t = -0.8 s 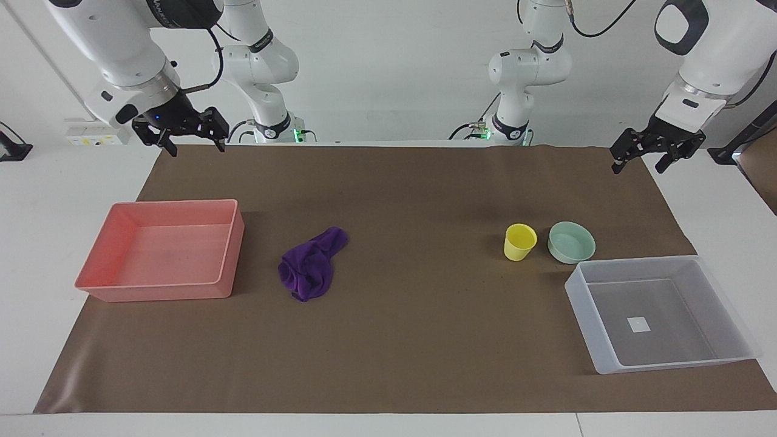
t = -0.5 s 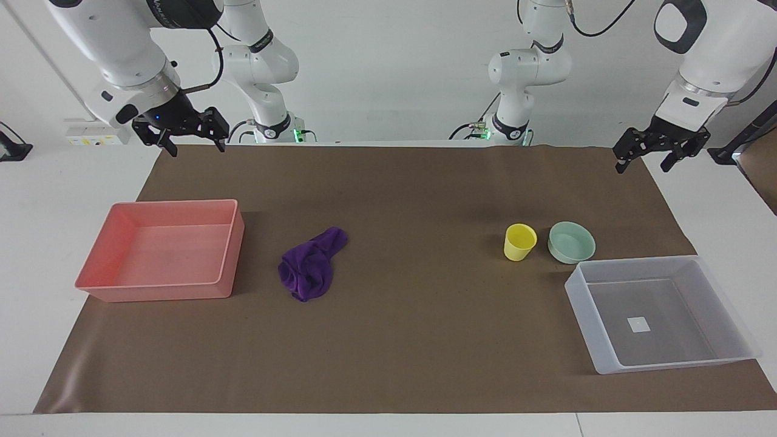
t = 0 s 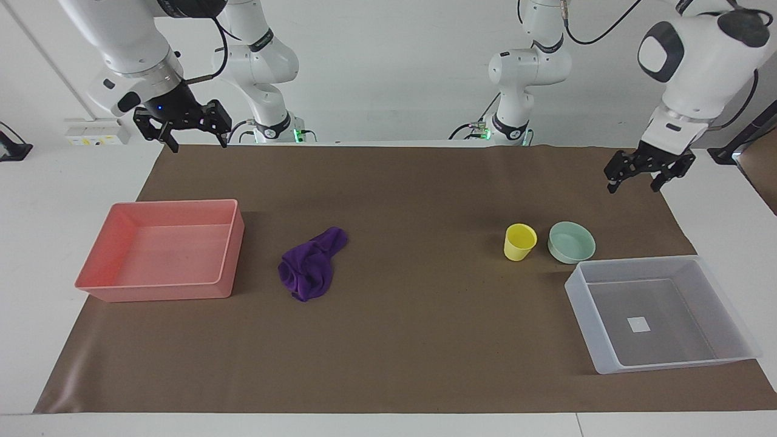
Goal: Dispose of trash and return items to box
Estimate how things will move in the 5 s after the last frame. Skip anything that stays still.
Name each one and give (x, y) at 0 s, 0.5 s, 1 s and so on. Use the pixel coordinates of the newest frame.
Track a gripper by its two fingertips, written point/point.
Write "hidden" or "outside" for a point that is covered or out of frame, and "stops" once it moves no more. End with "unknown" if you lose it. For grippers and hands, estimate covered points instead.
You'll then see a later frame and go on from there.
purple cloth: (311, 263) (311, 263) (311, 263) (310, 263) (281, 249) (231, 223) (196, 219) (195, 234) (199, 243) stops
pale green bowl: (572, 242) (572, 242) (568, 242) (564, 244) (580, 228) (616, 254) (635, 307) (631, 325) stops
robot's left gripper: (614, 191)/(654, 189) (573, 227)/(606, 225) (571, 246)/(593, 243) (582, 246)/(583, 245) (595, 224)/(595, 223) (637, 236)/(638, 236) (651, 317)/(654, 316) (649, 292)/(676, 282) (547, 234)/(580, 229) (523, 229)/(550, 226) (534, 230)/(536, 229)
robot's right gripper: (178, 150)/(224, 146) (231, 210)/(273, 203) (283, 264)/(318, 255) (299, 265)/(312, 262) (280, 249)/(285, 248) (216, 202)/(222, 202) (175, 206)/(179, 205) (187, 223)/(192, 223) (171, 221)/(200, 219) (203, 206)/(243, 201) (208, 184)/(251, 176)

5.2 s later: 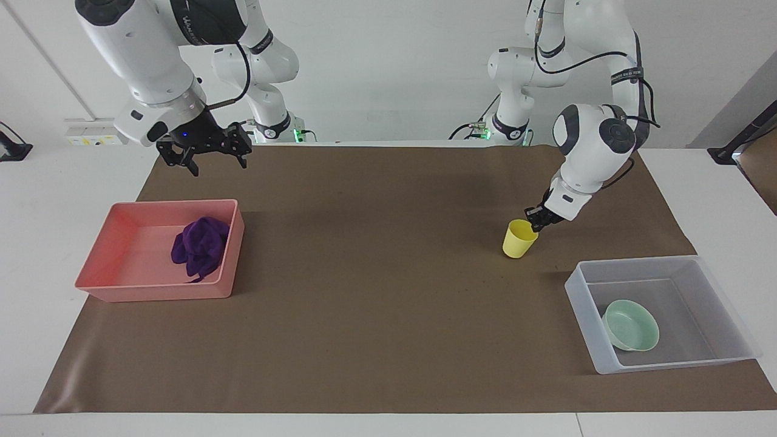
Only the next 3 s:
yellow cup: (520, 239) (526, 241) (610, 262) (658, 294) (635, 320) (641, 334) (645, 333)
robot's left gripper: (536, 231)/(536, 231) (541, 229)/(542, 229) (632, 244)/(632, 244) (669, 277)/(670, 277) (654, 294)/(663, 286) (642, 268)/(665, 251) (629, 208)/(662, 200)
robot's right gripper: (198, 172)/(242, 165) (187, 156)/(232, 151) (184, 145)/(228, 140) stops

